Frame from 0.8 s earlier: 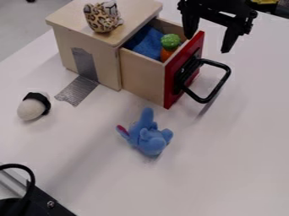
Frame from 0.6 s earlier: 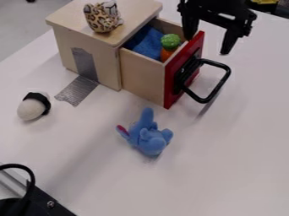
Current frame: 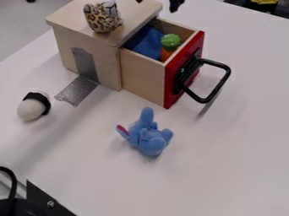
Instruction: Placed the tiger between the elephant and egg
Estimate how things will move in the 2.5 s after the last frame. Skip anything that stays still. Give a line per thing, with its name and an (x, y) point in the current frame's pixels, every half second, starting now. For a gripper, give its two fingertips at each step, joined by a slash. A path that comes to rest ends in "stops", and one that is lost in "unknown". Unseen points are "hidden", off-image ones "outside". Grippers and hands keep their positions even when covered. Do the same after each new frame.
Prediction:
spotted plush tiger: (103, 17) (103, 17) (103, 20) (97, 34) (75, 81) (65, 118)
black robot gripper: (139, 2)/(173, 11) outside (98, 21)/(124, 31) (96, 34)/(116, 42) (76, 80)/(96, 88) (64, 115)/(84, 123)

